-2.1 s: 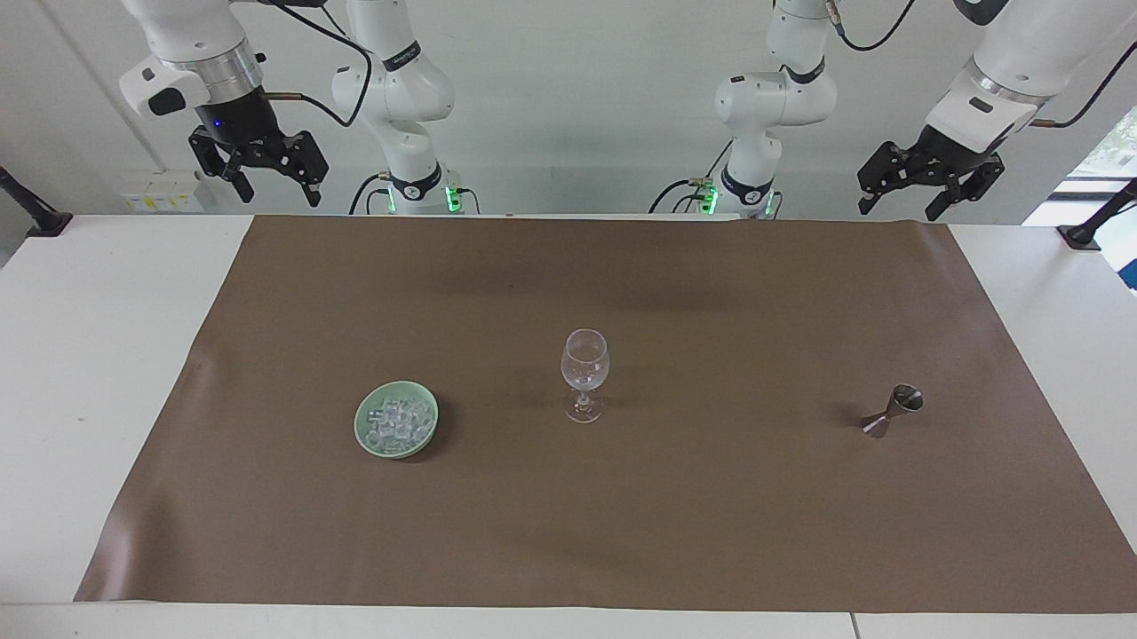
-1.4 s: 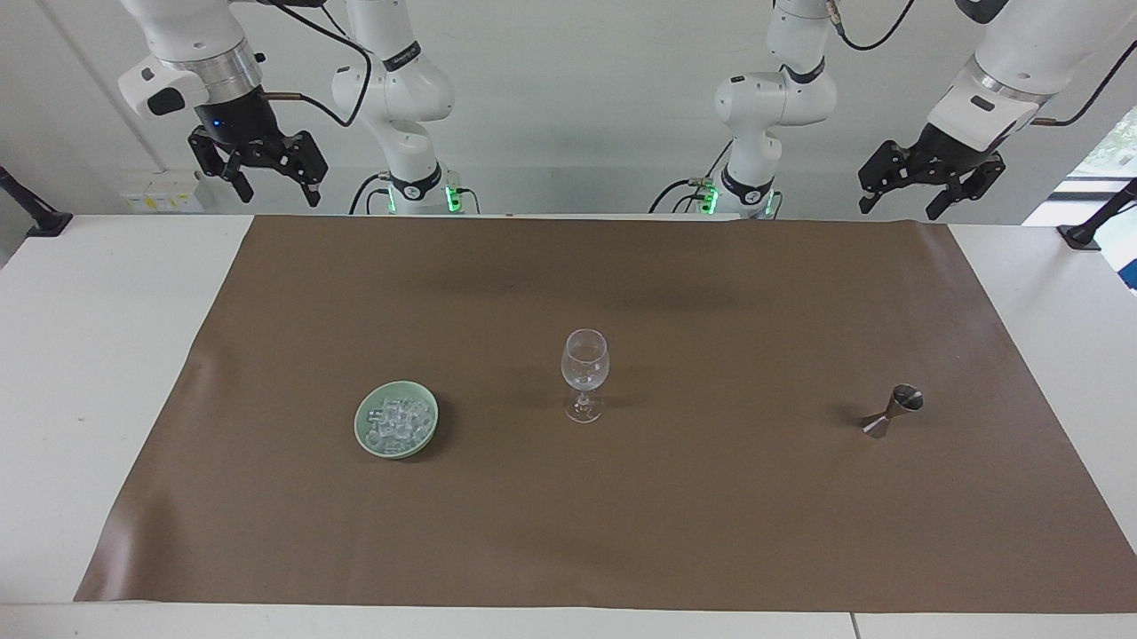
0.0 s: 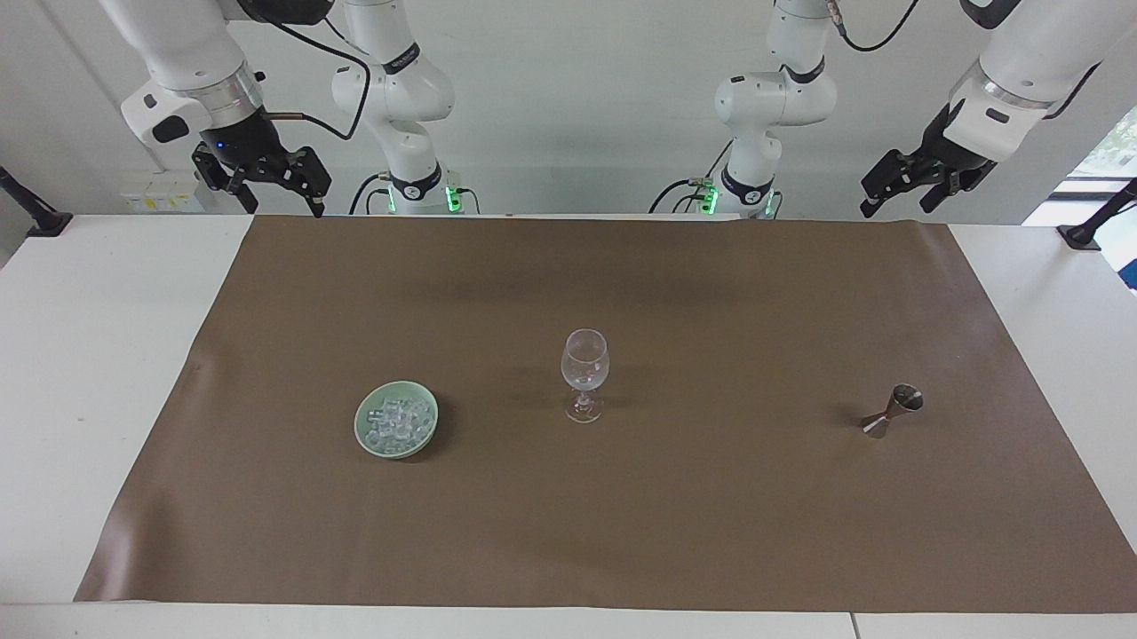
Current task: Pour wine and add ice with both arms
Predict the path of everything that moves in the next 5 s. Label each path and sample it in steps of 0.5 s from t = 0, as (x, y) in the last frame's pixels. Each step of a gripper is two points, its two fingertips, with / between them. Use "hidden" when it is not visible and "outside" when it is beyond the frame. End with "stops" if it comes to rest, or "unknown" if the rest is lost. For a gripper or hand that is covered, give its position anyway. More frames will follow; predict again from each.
robot's left gripper: (869, 212)/(924, 207) (864, 208)/(920, 204) (874, 214)/(920, 200) (915, 252)/(931, 229) (946, 302)/(937, 268) (961, 338)/(938, 298) (964, 369)/(929, 326) (972, 385)/(932, 343) (943, 397)/(904, 357) (924, 415)/(884, 374) (920, 427)/(878, 388)

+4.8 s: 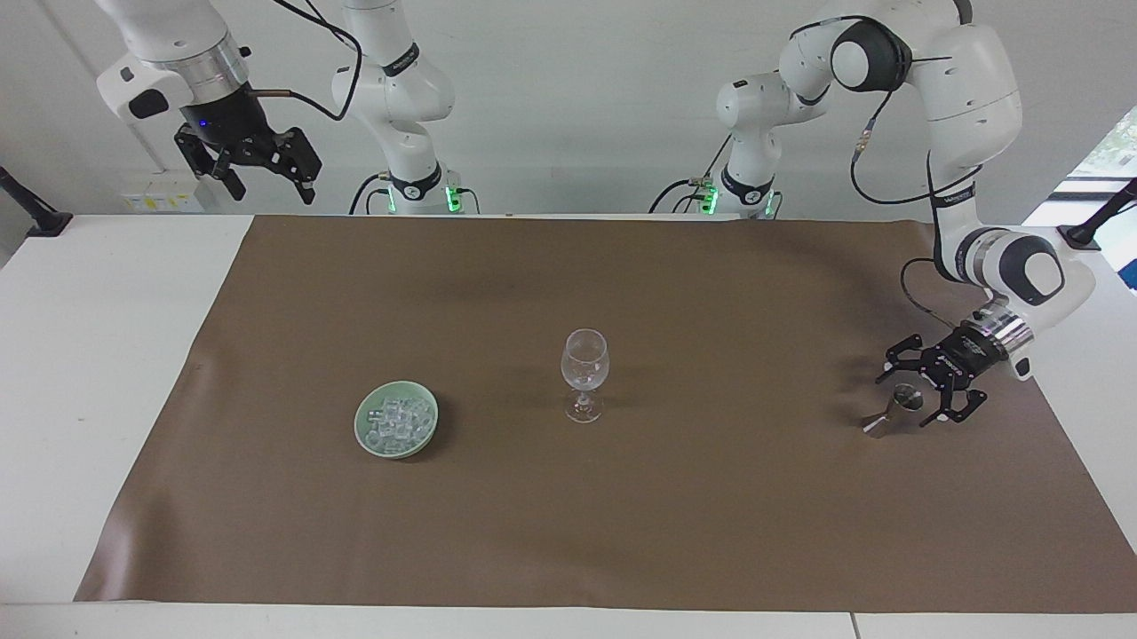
robot's left gripper: (922, 425)/(880, 386) (919, 432)/(876, 393) (917, 435)/(873, 397) (913, 437)/(869, 399) (912, 437)/(869, 401) (904, 435)/(871, 407) (899, 433)/(874, 412) (894, 431)/(877, 416) stops

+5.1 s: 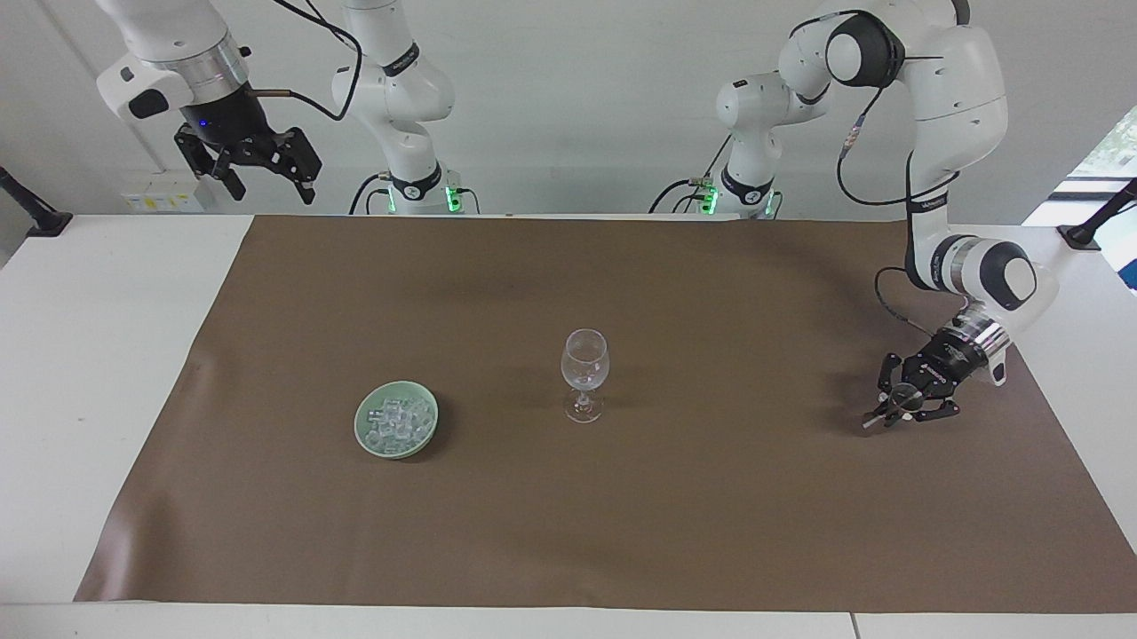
steel jigger: (890, 408) (882, 396) (865, 381) (833, 369) (793, 363) (748, 351) (713, 348) (681, 344) (658, 340) (642, 338) (638, 341)
robot's left gripper: (888, 426)/(878, 417) (879, 415)/(869, 405) (860, 401)/(849, 390) (832, 389)/(822, 378) (788, 383)/(779, 372) (742, 368)/(734, 357) (711, 367)/(702, 357) (679, 364)/(669, 354) (657, 360)/(648, 351) (639, 356)/(631, 347) (634, 362)/(625, 354)

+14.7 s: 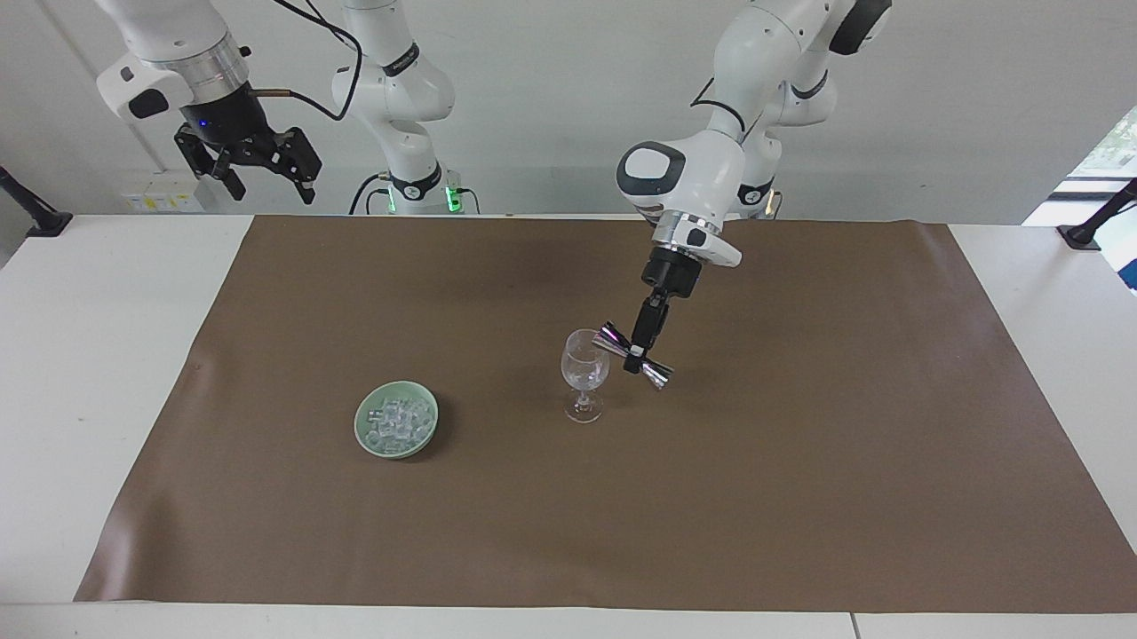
robot's right gripper: (242, 195)/(307, 199) (242, 195)/(306, 199) (238, 195)/(303, 199) (232, 197)/(296, 202) (237, 204)/(299, 211) (250, 223)/(310, 230) (262, 259)/(321, 266) (286, 295)/(344, 301) (303, 320)/(358, 326) (325, 333)/(379, 340) (342, 373)/(393, 379)

